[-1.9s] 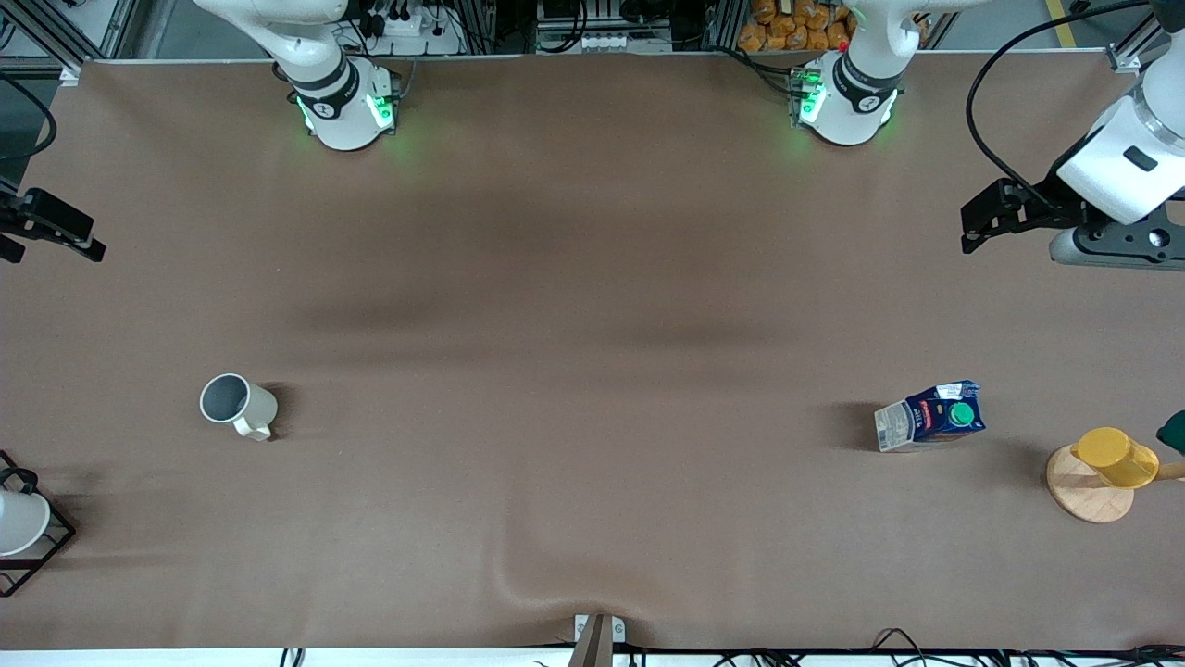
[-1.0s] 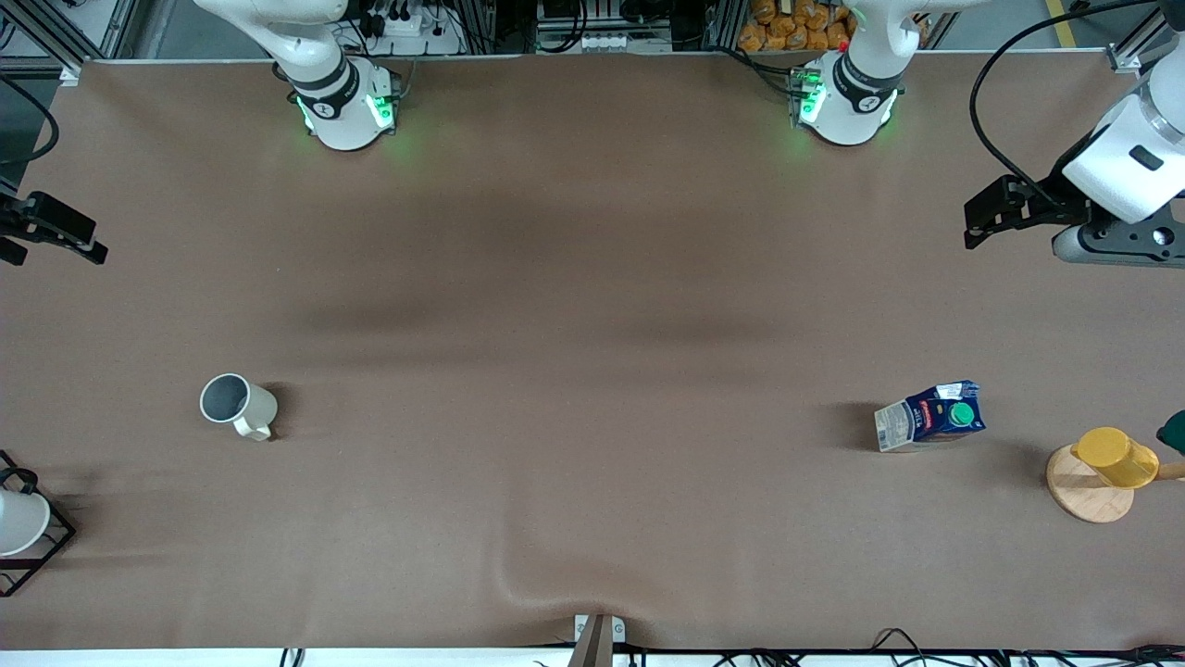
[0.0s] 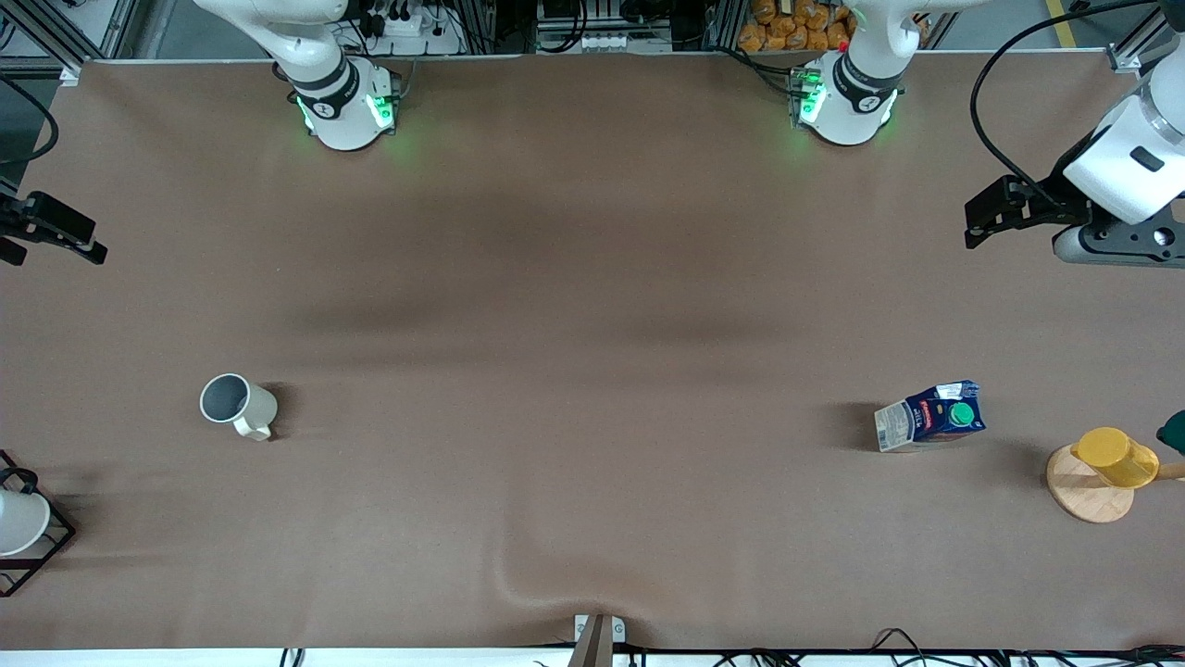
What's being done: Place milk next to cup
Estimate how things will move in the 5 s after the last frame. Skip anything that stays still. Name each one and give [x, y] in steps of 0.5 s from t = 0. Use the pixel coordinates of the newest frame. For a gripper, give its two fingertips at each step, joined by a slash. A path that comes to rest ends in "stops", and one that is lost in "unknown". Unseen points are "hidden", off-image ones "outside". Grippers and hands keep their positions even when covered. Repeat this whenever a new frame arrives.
grey mug: [239, 406] [239, 406] [239, 406] [239, 406] [239, 406] [239, 406] [239, 406] [252, 416] [311, 434] [437, 423] [548, 372]
blue and white milk carton: [930, 417] [930, 417] [930, 417] [930, 417] [930, 417] [930, 417] [930, 417] [944, 427] [966, 426] [974, 406] [971, 398]
robot's left gripper: [970, 243]/[1051, 248] [985, 261]/[1060, 262] [979, 332]/[1046, 330] [952, 376]/[1012, 372] [943, 411]/[1002, 403] [928, 417]/[984, 408] [921, 418]/[971, 411] [944, 426]/[977, 421] [965, 417]/[999, 412] [980, 399]/[1015, 392] [977, 390]/[1012, 384]
robot's right gripper: [27, 258]/[101, 257] [28, 259]/[103, 258] [77, 321]/[143, 320] [184, 401]/[237, 398] [182, 402]/[236, 392] [185, 412]/[233, 389] [186, 428]/[230, 404] [230, 427]/[238, 423] [267, 447]/[270, 446] [420, 429]/[423, 428] [535, 373]/[538, 373]

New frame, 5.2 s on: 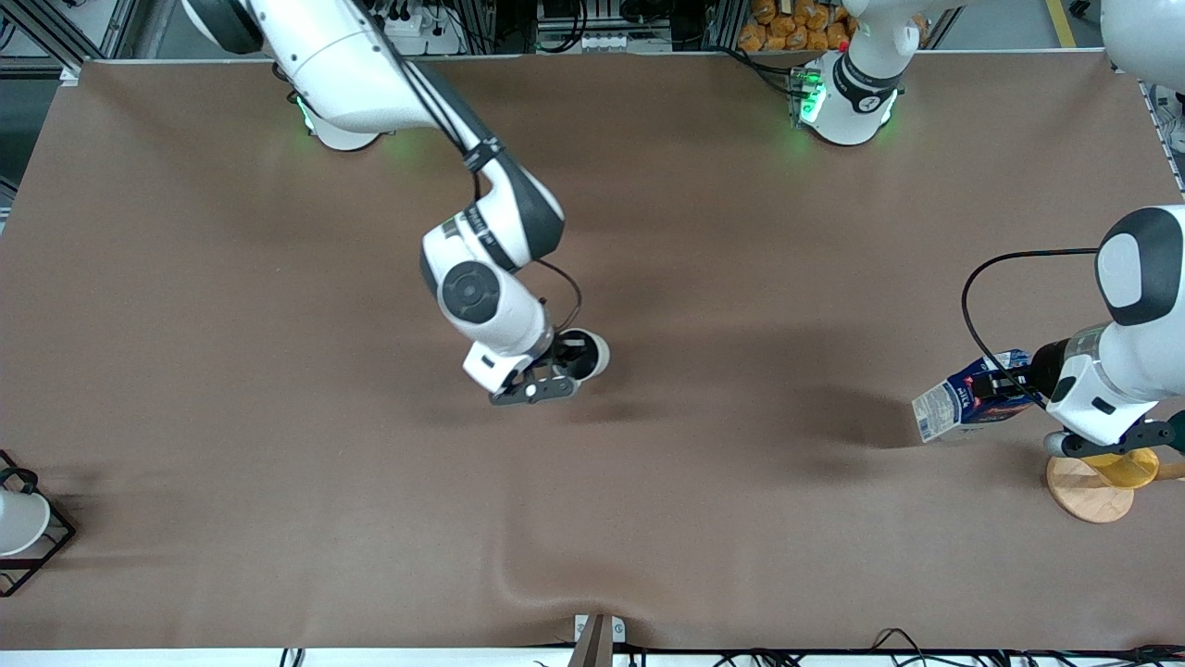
blue and white milk carton: [970, 396] [969, 396] [938, 384] [824, 334] [645, 274] [594, 269] hidden hidden hidden hidden [594, 278]
robot's left gripper: [977, 390]/[1011, 384] [977, 390]/[1011, 384] [959, 385]/[993, 380] [821, 323]/[857, 317] [611, 238]/[645, 237] [574, 251]/[606, 251] [584, 272]/[615, 270] [579, 280]/[610, 278] [574, 283]/[608, 279] [557, 280]/[610, 272] [614, 287]/[674, 273]
robot's right gripper: [557, 362]/[560, 361] [574, 351]/[586, 350] [529, 375]/[578, 375] [339, 415]/[397, 416] [183, 416]/[243, 408] [100, 370]/[162, 360] [54, 333]/[121, 327] [51, 305]/[122, 302] [41, 297]/[114, 295] [38, 268]/[109, 267] [30, 264]/[105, 264]

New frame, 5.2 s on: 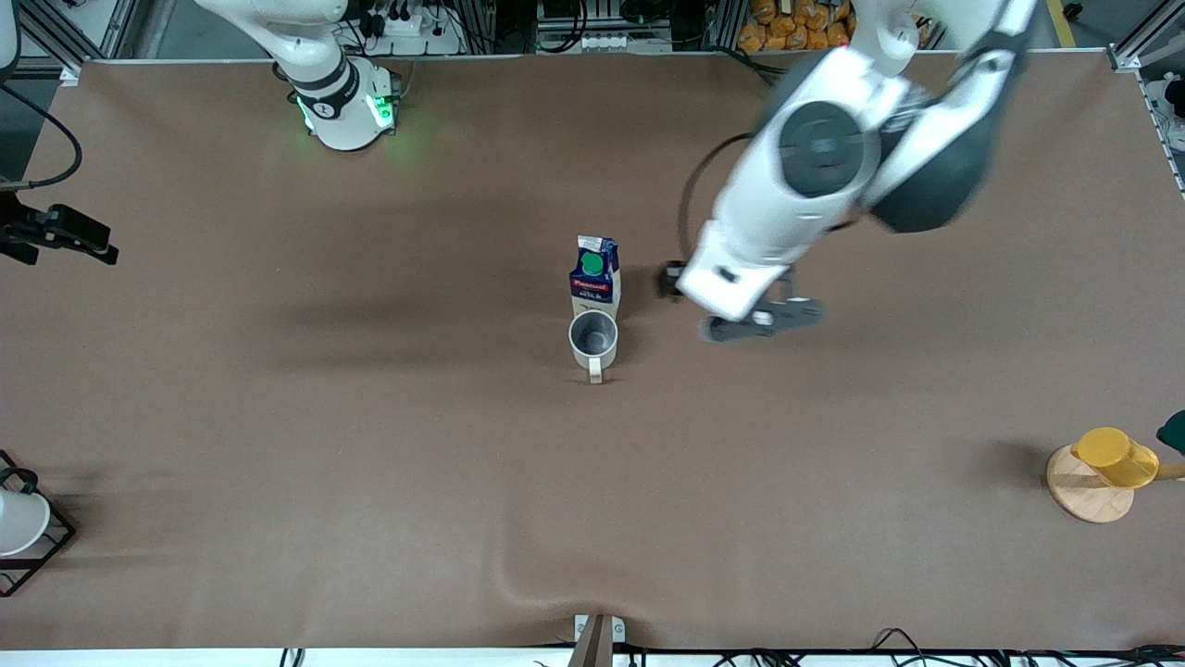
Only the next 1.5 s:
robot's left gripper: [673, 296]/[737, 284] [827, 296]/[901, 296] [947, 296]/[1027, 306] [998, 247]/[1080, 261]

